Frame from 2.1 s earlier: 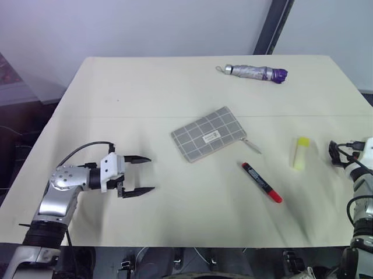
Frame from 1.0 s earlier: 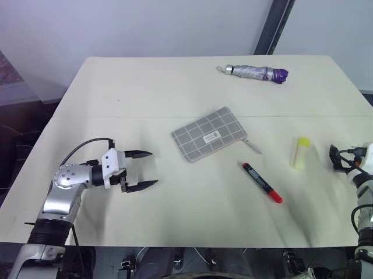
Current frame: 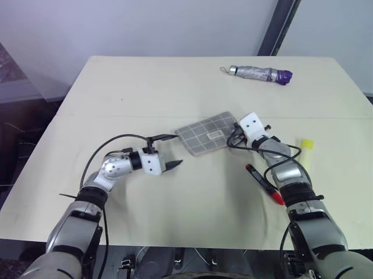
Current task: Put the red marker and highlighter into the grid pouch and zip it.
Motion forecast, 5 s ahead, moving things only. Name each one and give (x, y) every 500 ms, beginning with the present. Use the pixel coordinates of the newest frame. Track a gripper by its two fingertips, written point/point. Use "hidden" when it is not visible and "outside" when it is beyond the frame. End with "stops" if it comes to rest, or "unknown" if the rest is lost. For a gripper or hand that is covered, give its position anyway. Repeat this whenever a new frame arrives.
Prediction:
gray grid pouch: (211, 134) (211, 134) (209, 128) (208, 125) (209, 125) (210, 124) (211, 123) stops
yellow highlighter: (301, 153) (301, 153) (301, 153) (301, 153) (301, 153) (301, 153) (301, 153) (301, 153) (301, 153) (302, 153) (256, 145)
left gripper: (178, 135)/(183, 160) (199, 137)/(196, 154) (195, 136)/(193, 142) (193, 135)/(191, 141) (193, 134)/(192, 139) (194, 131)/(193, 136) (195, 130)/(193, 136) (194, 129)/(193, 134) stops
right gripper: (230, 137)/(236, 124) (228, 138)/(234, 125) (232, 142)/(243, 128) (240, 143)/(253, 134) (229, 140)/(231, 138) (192, 147)/(195, 145) (216, 152)/(225, 151) (253, 158)/(268, 157) (290, 163)/(312, 163) (293, 159)/(305, 159) (256, 154)/(266, 147)

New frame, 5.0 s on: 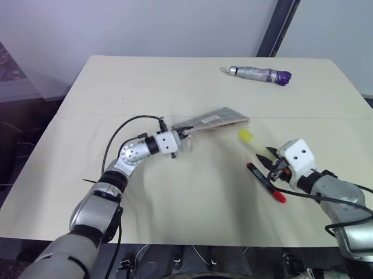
gray grid pouch: (213, 121) (217, 126) (221, 133) (224, 139) (222, 135) (221, 127) (220, 129) (221, 130) (221, 133) (222, 135) (229, 133)
red and black marker: (262, 183) (262, 183) (262, 183) (262, 183) (262, 183) (262, 183) (260, 177) (251, 154) (243, 141) (216, 138) (214, 137)
yellow highlighter: (256, 145) (248, 143) (238, 144) (229, 144) (224, 138) (220, 130) hidden hidden hidden hidden (232, 133)
left gripper: (194, 127)/(192, 132) (199, 130)/(197, 135) (204, 135)/(202, 139) (208, 137)/(205, 142) (201, 131)/(200, 136) (195, 127)/(195, 132) (196, 131)/(195, 135) (197, 130)/(195, 134) (198, 130)/(197, 134) (203, 134)/(202, 139) (203, 136)/(202, 141)
right gripper: (256, 154)/(266, 147) (247, 151)/(255, 143) (238, 150)/(243, 141) (228, 149)/(233, 139) (226, 150)/(236, 133) (241, 168)/(258, 148) (262, 193)/(274, 182) (258, 164)/(263, 158) (251, 148)/(255, 142) (222, 143)/(226, 132) (221, 154)/(235, 128)

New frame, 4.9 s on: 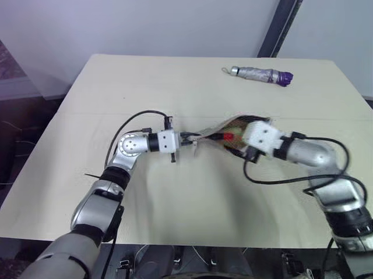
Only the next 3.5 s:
gray grid pouch: (230, 133) (224, 137) (225, 137) (222, 137) (223, 138) (228, 146) (227, 148) (226, 150)
left gripper: (202, 135)/(201, 139) (206, 143)/(203, 147) (211, 140)/(207, 145) (208, 141)/(205, 146) (207, 141)/(204, 146) (199, 139)/(198, 144) (166, 125)/(174, 133) (130, 115)/(147, 125)
right gripper: (223, 146)/(237, 118) (214, 188)/(228, 168) (195, 171)/(212, 157) (193, 164)/(208, 153) (212, 161)/(215, 159) (264, 168)/(268, 164) (259, 181)/(269, 166) (251, 202)/(264, 179)

